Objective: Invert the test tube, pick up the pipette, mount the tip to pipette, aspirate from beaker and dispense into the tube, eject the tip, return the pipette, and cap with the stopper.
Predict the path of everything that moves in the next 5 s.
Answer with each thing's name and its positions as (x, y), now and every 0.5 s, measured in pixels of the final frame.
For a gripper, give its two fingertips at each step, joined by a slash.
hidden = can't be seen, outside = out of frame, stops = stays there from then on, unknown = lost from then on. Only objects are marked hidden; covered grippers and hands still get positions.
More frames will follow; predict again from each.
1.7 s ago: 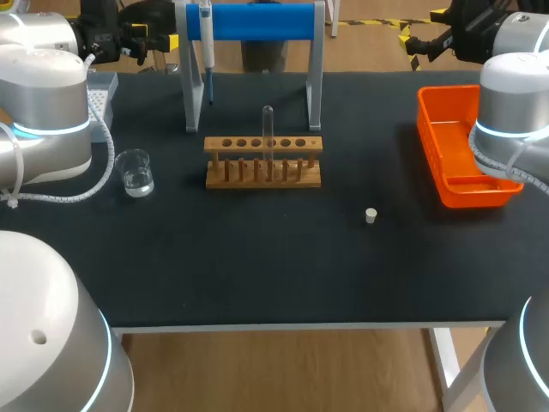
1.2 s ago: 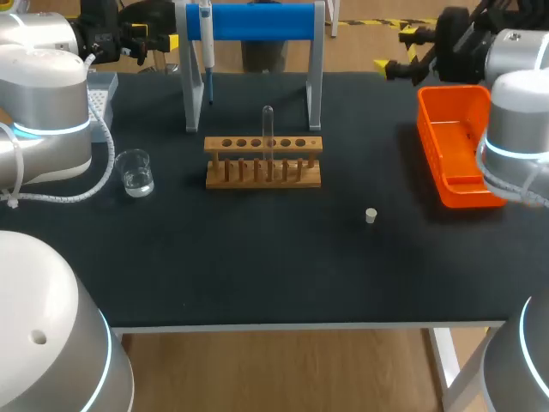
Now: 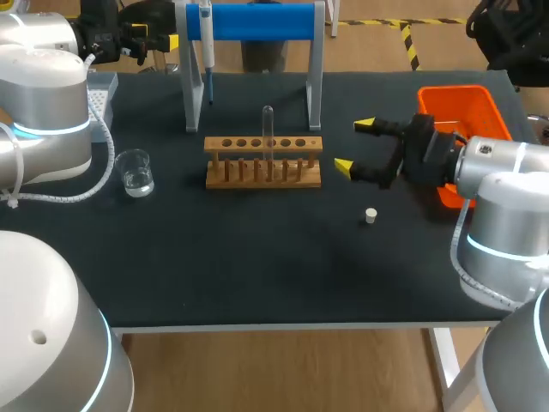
robot's left gripper: (148, 29)/(176, 38) (148, 29)/(176, 38) (168, 56)/(195, 72) (186, 104)/(212, 130) (190, 124)/(214, 153) (190, 131)/(213, 160) stops
robot's right gripper: (333, 160)/(350, 128) (334, 160)/(351, 128) (335, 161)/(351, 128) (334, 161)/(351, 128) (334, 160)/(351, 128) (334, 160)/(351, 128) (326, 156)/(340, 122) (308, 140)/(311, 110) (293, 142)/(288, 112) (278, 140)/(271, 111) (264, 138)/(257, 110)

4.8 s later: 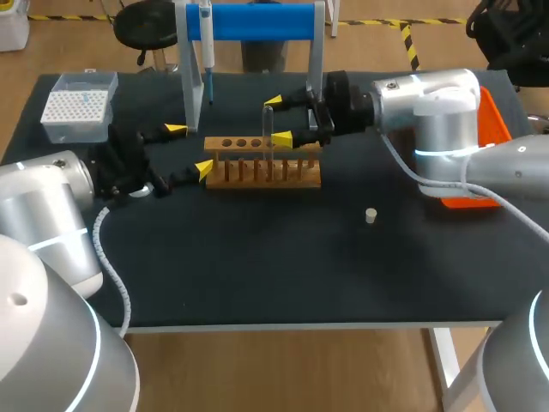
clear glass test tube: (269, 142) (269, 142) (269, 142) (269, 142) (269, 140) (270, 136) (270, 132) (271, 126) (273, 121) (277, 119) (281, 117)
robot's right gripper: (268, 138)/(261, 110) (261, 138)/(253, 110) (259, 138)/(251, 110) (255, 132)/(251, 118) (255, 128)/(254, 122) (256, 123)/(255, 117) (257, 118)/(256, 112) (258, 111)/(256, 104) (258, 106)/(257, 99) (265, 98)/(263, 91) (269, 99)/(268, 91)

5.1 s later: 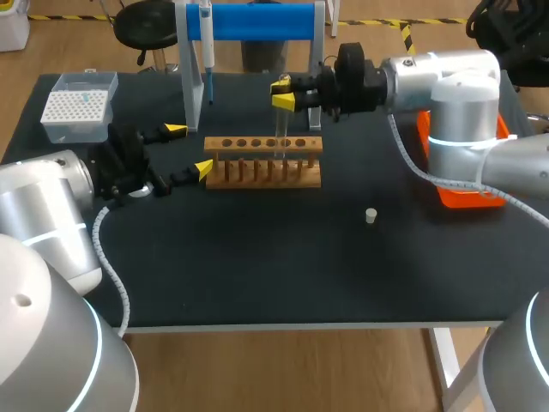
clear glass test tube: (282, 117) (290, 122) (297, 126) (300, 128) (303, 130) stops
robot's left gripper: (188, 131)/(211, 160) (188, 131)/(211, 160) (188, 131)/(211, 161) (188, 131)/(211, 161) (188, 131)/(211, 161) (188, 131)/(211, 161) (188, 131)/(211, 161) (188, 131)/(211, 161) (197, 117)/(218, 153) (201, 118)/(215, 165) (205, 117)/(214, 163)
robot's right gripper: (269, 99)/(268, 91) (275, 98)/(275, 94) (282, 90)/(282, 91) (280, 101)/(280, 107) stops

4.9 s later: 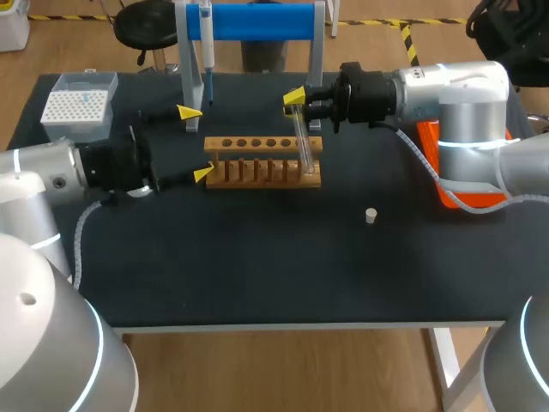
robot's left gripper: (202, 117)/(212, 164) (228, 128)/(231, 164) (267, 130)/(265, 159) (290, 126)/(286, 159) (307, 129)/(303, 163) (316, 136)/(312, 162) (316, 142)/(314, 158) (317, 142)/(315, 158) (320, 142)/(318, 158) (319, 148)/(318, 155) (315, 148)/(314, 155)
robot's right gripper: (281, 102)/(281, 110) (281, 102)/(281, 110) (281, 102)/(281, 110) (281, 102)/(281, 110) (281, 102)/(281, 110) (281, 102)/(281, 110) (281, 102)/(281, 110) (281, 102)/(281, 110) (281, 102)/(281, 110) (281, 101)/(281, 109) (281, 89)/(281, 121)

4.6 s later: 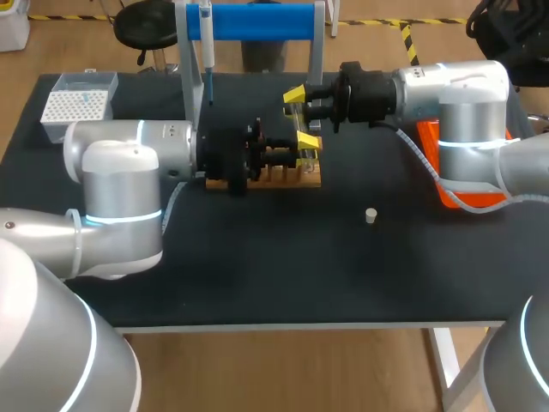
clear glass test tube: (301, 130) (299, 130) (297, 130) (297, 130) (297, 130) (293, 122) (289, 116) (282, 108) (278, 102) (278, 102) (274, 96)
robot's left gripper: (319, 148)/(318, 155) (315, 148)/(314, 155) (315, 148)/(314, 155) (315, 148)/(314, 155) (315, 148)/(314, 155) (313, 140)/(313, 149) (305, 118)/(305, 129) (295, 87)/(295, 98) (294, 80)/(296, 88) (290, 76)/(292, 84) (288, 71)/(289, 78)
robot's right gripper: (281, 100)/(281, 110) (281, 87)/(281, 122) (316, 96)/(316, 117) (318, 114)/(324, 117) (325, 136)/(330, 116) (325, 141)/(331, 117) stops

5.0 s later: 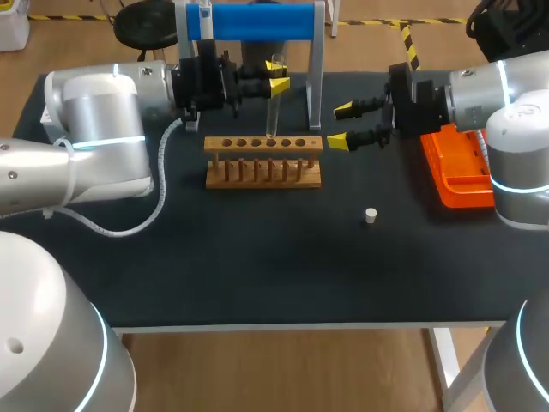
robot's right gripper: (326, 141)/(331, 117) (326, 142)/(332, 117) (316, 154)/(326, 124) (308, 165)/(324, 137) (302, 171)/(320, 143) (296, 175)/(315, 146) (293, 176)/(312, 148) stops

